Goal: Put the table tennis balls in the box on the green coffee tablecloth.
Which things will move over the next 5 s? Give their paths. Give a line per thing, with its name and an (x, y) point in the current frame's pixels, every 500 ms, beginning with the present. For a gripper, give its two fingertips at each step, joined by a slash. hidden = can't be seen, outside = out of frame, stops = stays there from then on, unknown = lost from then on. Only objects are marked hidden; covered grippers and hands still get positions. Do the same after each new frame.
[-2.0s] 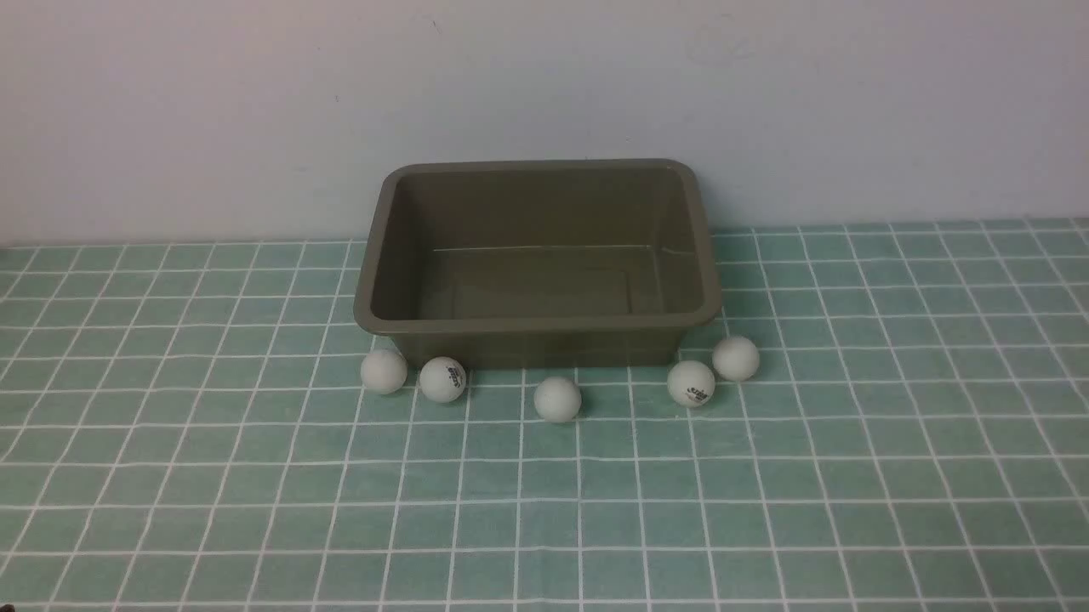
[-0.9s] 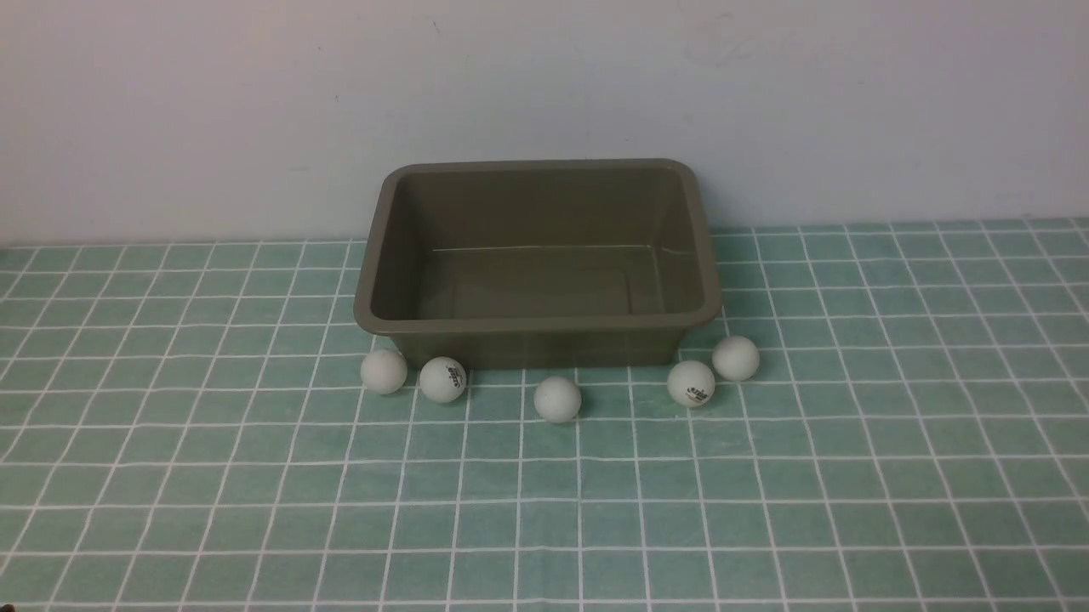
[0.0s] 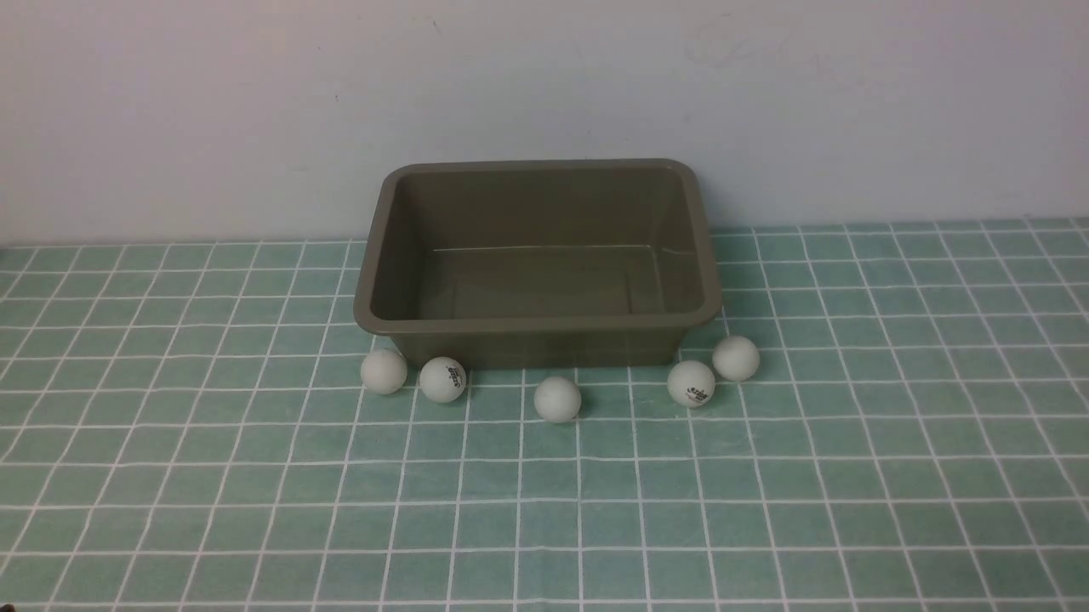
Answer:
robot's left gripper: outside outside outside outside outside outside outside outside (49, 565)/(104, 553) (41, 542)/(98, 539) (64, 502)/(147, 539)

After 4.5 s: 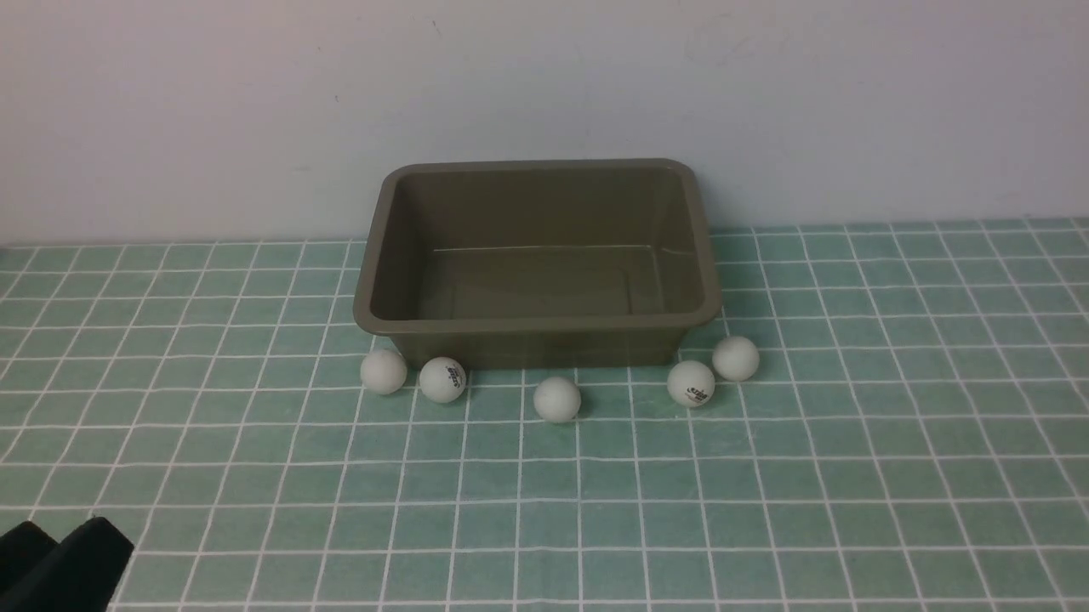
white table tennis ball: (737, 357) (737, 357) (737, 357) (737, 357) (737, 357) (737, 357) (737, 357) (737, 357) (747, 350) (743, 307) (689, 275)
robot's left gripper: (41, 542)/(98, 539) (64, 502)/(147, 539) (26, 419)/(115, 460) (13, 394)/(105, 436) (12, 392)/(104, 435) (15, 396)/(106, 440) (28, 424)/(116, 468) (34, 436)/(120, 481) (36, 442)/(122, 488) (45, 463)/(128, 510) (47, 468)/(129, 515)
robot's right gripper: outside outside (1080, 427)/outside (932, 371)/(981, 342) (877, 295)/(918, 274) (787, 316)/(823, 296) (742, 338)/(774, 322) (718, 359)/(748, 340) (726, 355)/(749, 341) (768, 300)/(795, 289) (672, 262)/(694, 247)

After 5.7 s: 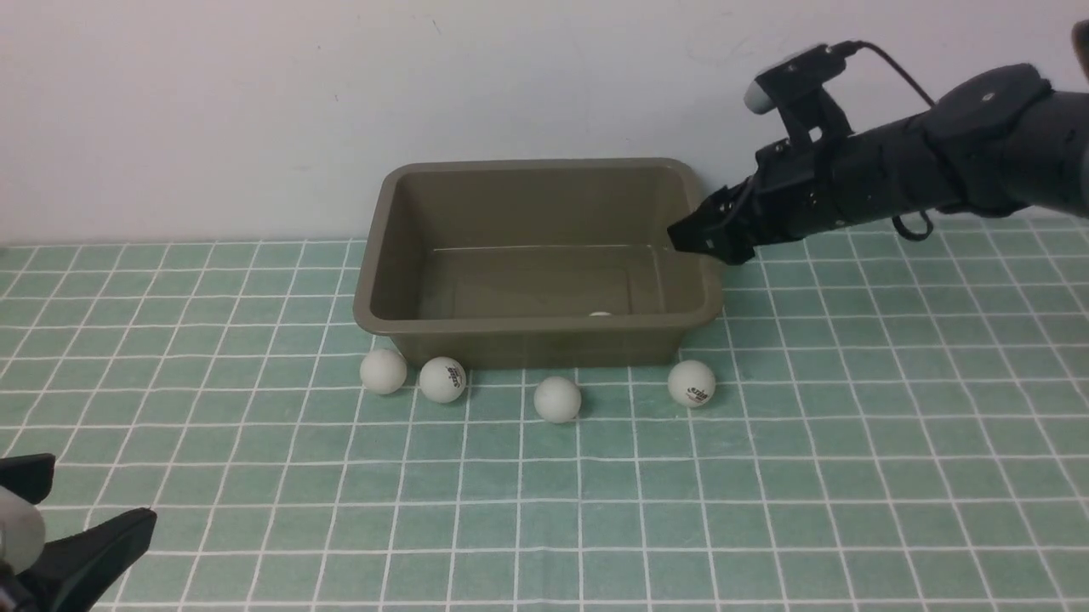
white table tennis ball: (599, 332) hidden (428, 329) (427, 327) (427, 330) (427, 330) (427, 330) (427, 330) (427, 330) hidden hidden
robot's right gripper: (674, 239)/(711, 214) (793, 185)/(834, 159) (808, 282)/(849, 261) (728, 386)/(770, 353) (688, 406)/(733, 375) (687, 408)/(730, 377) (677, 418)/(718, 389) (681, 395)/(712, 374) (676, 381)/(708, 362) stops

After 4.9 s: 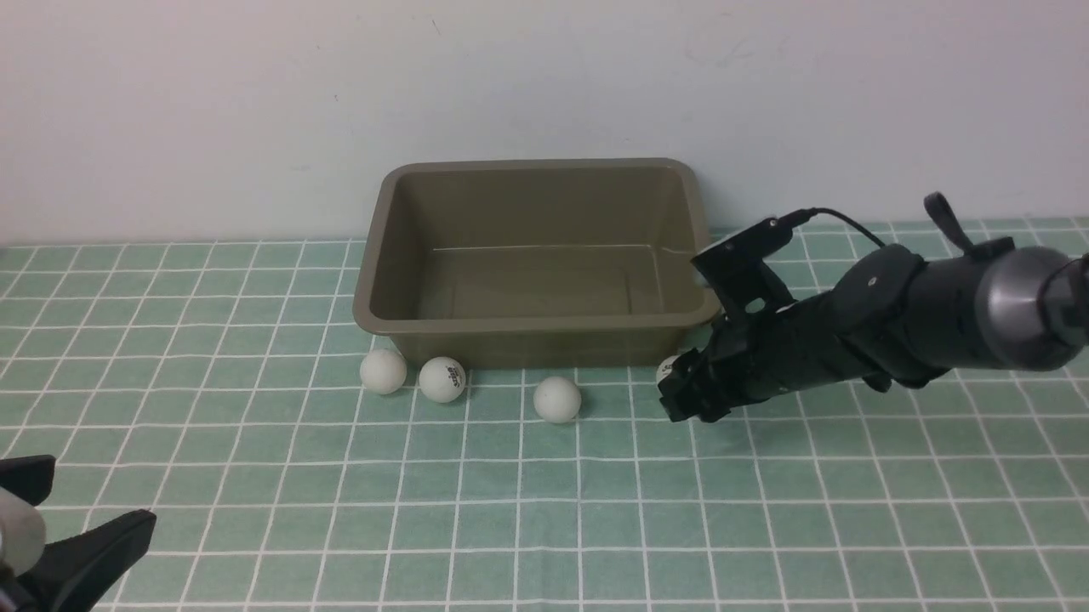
white table tennis ball with logo: (679, 377) (688, 330) (673, 264) (636, 261) (638, 289) (640, 270) (645, 265) (640, 279) (641, 288) hidden hidden
robot's left gripper: (51, 481)/(132, 529) (51, 481)/(132, 529) (51, 481)/(132, 529) (51, 481)/(132, 529) (52, 486)/(133, 532) (48, 487)/(131, 518) (185, 428)/(248, 455) (242, 390)/(299, 423) (216, 392)/(278, 432) (3, 436)/(90, 469) outside/(80, 468)
robot's right gripper: (671, 390)/(700, 372) (722, 400)/(750, 380) (656, 241)/(686, 222) (622, 265)/(649, 250) (622, 202)/(670, 172) (720, 20)/outside (778, 60)/(842, 6) (738, 147)/(793, 109) (592, 295)/(640, 252) (562, 255)/(617, 236) (619, 324)/(664, 304)

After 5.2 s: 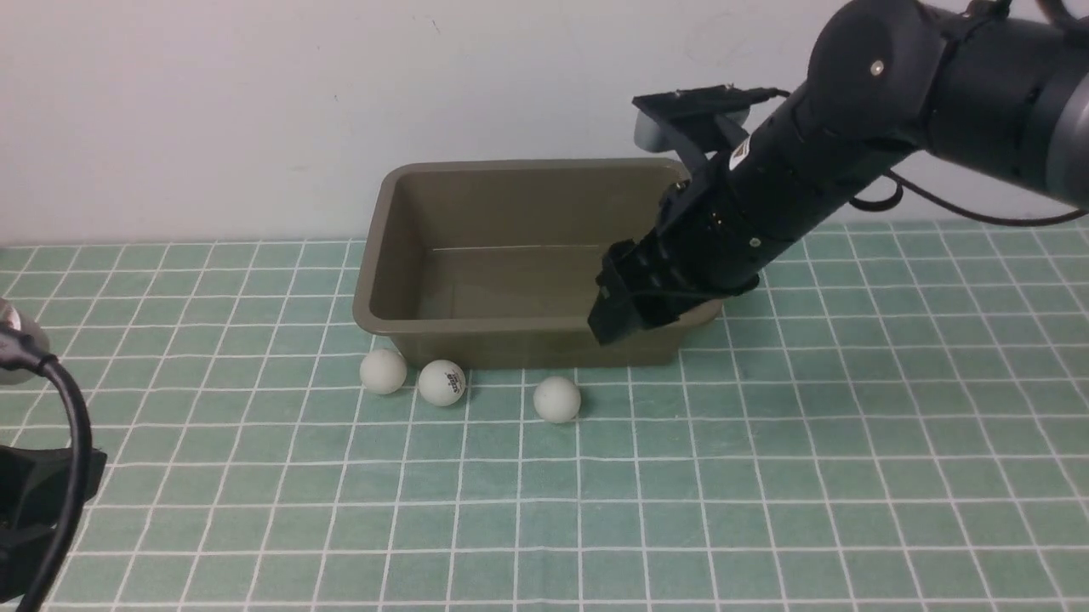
robot's right gripper: (677, 293)/(720, 270) (686, 442)/(725, 417) (589, 409)/(629, 385) (574, 393)/(613, 373) (554, 383)/(592, 363) (577, 439)/(614, 412) (569, 426)/(605, 396) (538, 425)/(574, 395) (556, 415)/(602, 383) (548, 419)/(592, 384) (535, 412)/(579, 378)

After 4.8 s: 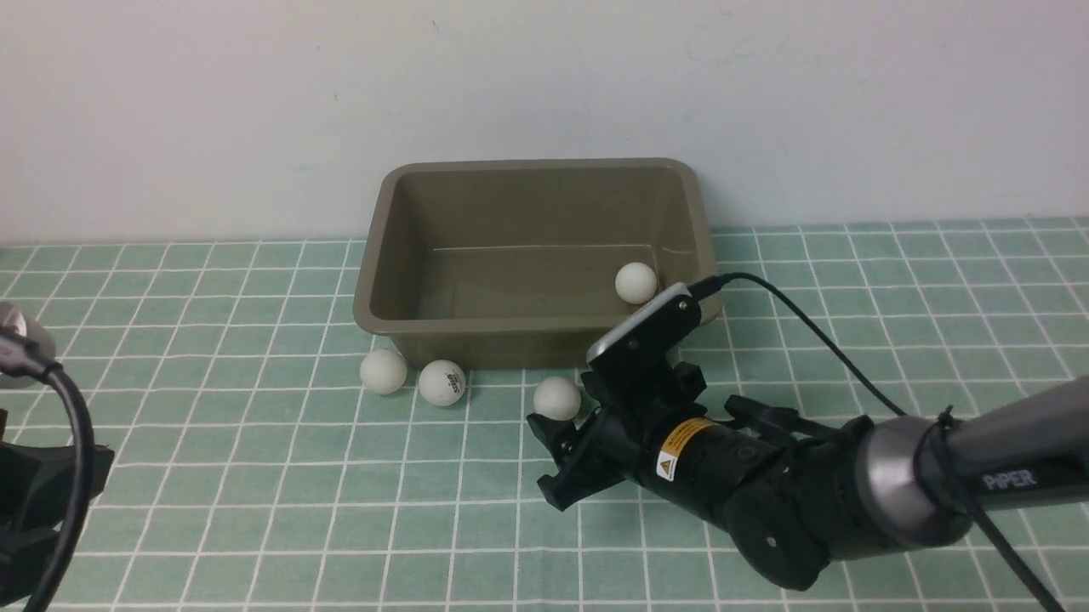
white table tennis ball: (556, 400) (556, 400) (551, 402) (541, 402) (520, 401) (494, 407) stops
robot's left gripper: (2, 431)/(88, 465) (2, 433)/(88, 466) (2, 434)/(88, 467) (2, 434)/(88, 468) (1, 434)/(88, 468) (1, 434)/(87, 468) (11, 432)/(96, 465) (193, 411)/(255, 442) (306, 355)/(355, 378) (433, 418)/(474, 446) (478, 402)/(526, 439)
robot's right gripper: (541, 418)/(584, 384) (535, 414)/(578, 381) (540, 422)/(575, 394) (545, 407)/(565, 392) (543, 409)/(558, 396) (542, 424)/(575, 392) (656, 386)/(697, 341) (850, 298)/(908, 247) (972, 260)/(1045, 213) (984, 253)/(1057, 205) (984, 252)/(1058, 203)

